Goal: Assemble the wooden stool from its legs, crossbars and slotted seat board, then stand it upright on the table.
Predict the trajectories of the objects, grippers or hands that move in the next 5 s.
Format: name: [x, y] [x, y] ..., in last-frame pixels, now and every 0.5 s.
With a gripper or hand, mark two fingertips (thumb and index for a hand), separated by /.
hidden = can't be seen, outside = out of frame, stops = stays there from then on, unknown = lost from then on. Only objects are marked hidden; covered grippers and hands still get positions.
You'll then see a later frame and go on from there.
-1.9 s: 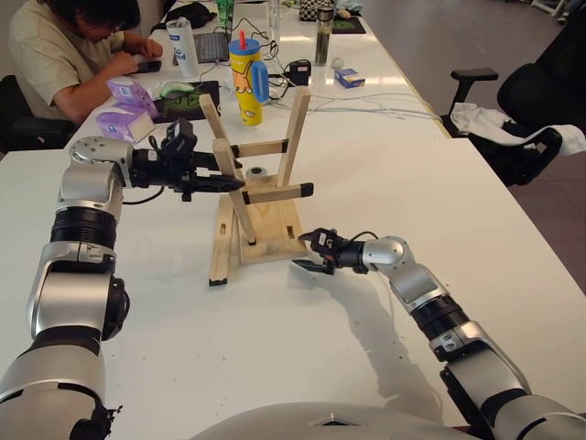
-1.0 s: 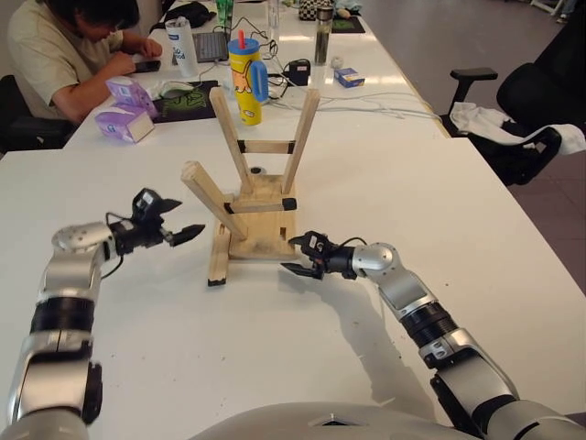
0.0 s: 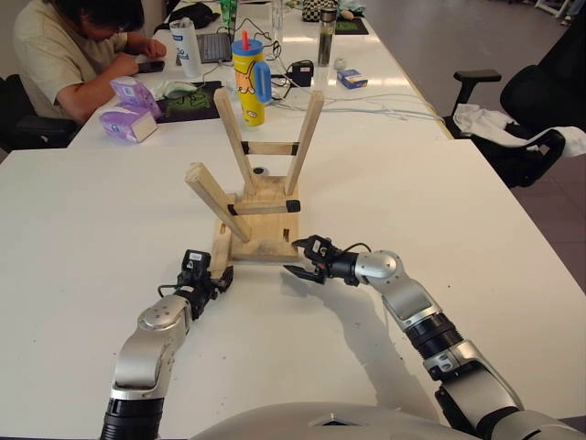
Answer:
wooden stool leg: [223, 240] [197, 199] [153, 49] [312, 62] [341, 113] [370, 165] [387, 201] [357, 186] [330, 192] [315, 192] [304, 197]
left gripper: [203, 263]/[232, 266] [182, 221]/[206, 221] [137, 81]/[178, 80] [278, 86]/[318, 101] [294, 138]/[324, 155] [310, 190]/[330, 208] [313, 236]/[327, 255] [274, 249]/[292, 269] [275, 241]/[291, 263] stops
right gripper: [291, 243]/[283, 266] [291, 241]/[283, 264] [302, 234]/[290, 256] [332, 228]/[319, 248] [355, 206]/[351, 219] [379, 184]/[383, 191] [394, 164]/[402, 166] [370, 153]/[367, 160] [334, 163]/[330, 175] [309, 166]/[307, 185] [295, 173]/[290, 194]

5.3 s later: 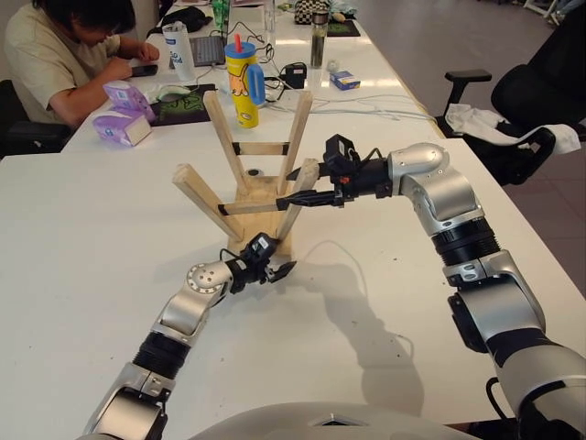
wooden stool: [251, 190] [251, 189] [254, 188] [258, 187] [265, 185] [269, 185] [268, 186] [266, 189] [262, 192] [257, 199] [260, 212]
wooden stool leg: [298, 200] [295, 199] [299, 196] [303, 194] [311, 190] [316, 189] [314, 191] [310, 202] [306, 209] [274, 223] [222, 245]
left gripper: [281, 241]/[297, 261] [206, 142]/[248, 171] [203, 158]/[243, 184] [199, 173]/[237, 196] [199, 203]/[233, 222] [195, 220]/[228, 235] [147, 187]/[187, 192] [152, 175]/[191, 179] [184, 214]/[214, 227] [192, 249]/[217, 266] [188, 253]/[214, 267]
right gripper: [286, 177]/[279, 200] [283, 176]/[276, 200] [288, 171]/[280, 196] [294, 167]/[285, 193] [344, 66]/[326, 77] [333, 51]/[310, 54] [390, 101]/[370, 101] [362, 178]/[351, 186] [304, 203]/[301, 214] [280, 205]/[278, 210] [252, 241]/[249, 246]
human hand on the left: [126, 69]/[133, 74] [130, 66]/[136, 71] [131, 64]/[138, 70] [132, 63]/[139, 68] [132, 62]/[138, 68] [134, 63]/[140, 69] [132, 63]/[139, 69] [134, 61]/[140, 67] [139, 61]/[146, 67] stops

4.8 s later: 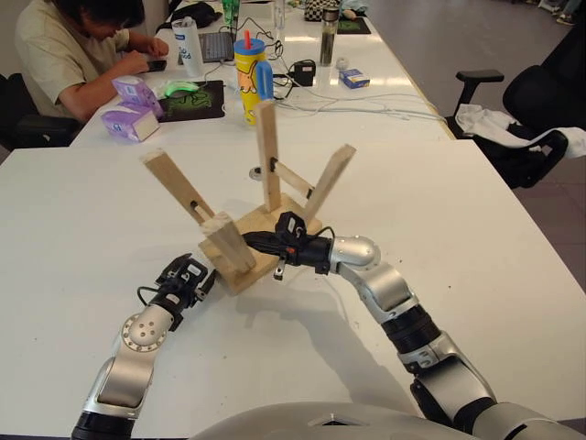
wooden stool: [252, 209] [273, 215] [273, 215] [283, 214] [297, 188] [300, 197] [296, 200] [294, 201] [294, 193] [282, 159] [255, 132]
wooden stool leg: [228, 243] [212, 247] [212, 247] [223, 247] [242, 161] [249, 174] [247, 183] [246, 188] [245, 178] [244, 162] hidden
left gripper: [191, 253]/[216, 269] [183, 253]/[211, 264] [178, 268]/[206, 279] [195, 270]/[225, 279] [203, 232]/[232, 238] [222, 231]/[247, 242] [242, 242]/[262, 263] [256, 246]/[273, 269] [259, 234]/[277, 247] [238, 166]/[253, 168] [187, 100]/[197, 95]
right gripper: [244, 234]/[242, 238] [263, 253]/[259, 257] [375, 253]/[373, 257] [348, 255]/[345, 259] [366, 215]/[363, 218] [382, 190]/[379, 195] [399, 202]/[396, 206] [403, 212]/[399, 216] [398, 217]/[394, 221] [395, 225]/[391, 228] [382, 230]/[378, 234]

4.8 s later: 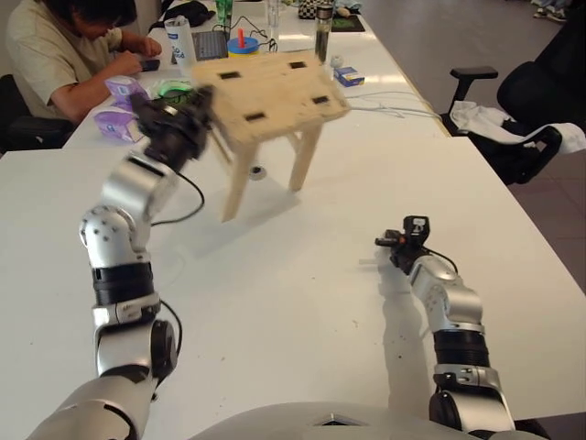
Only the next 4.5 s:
wooden stool: [264, 126] [243, 142] [228, 153] [212, 143] [196, 134] [179, 124] stops
wooden stool leg: hidden hidden [181, 168] [178, 152] [175, 137] [172, 121] stops
left gripper: [202, 93]/[212, 87] [164, 111]/[173, 106] [119, 139]/[127, 136] [124, 143]/[140, 144] [129, 146]/[152, 152] [135, 149]/[165, 160] [143, 112]/[179, 115] [164, 95]/[202, 97] [173, 109]/[212, 111] [178, 122]/[217, 125]
right gripper: [388, 229]/[385, 233] [372, 231]/[368, 234] [361, 232]/[357, 236] [355, 228]/[351, 232] [349, 225]/[346, 228] [343, 221]/[340, 225] [382, 95]/[378, 99] outside outside [378, 115]/[375, 119]

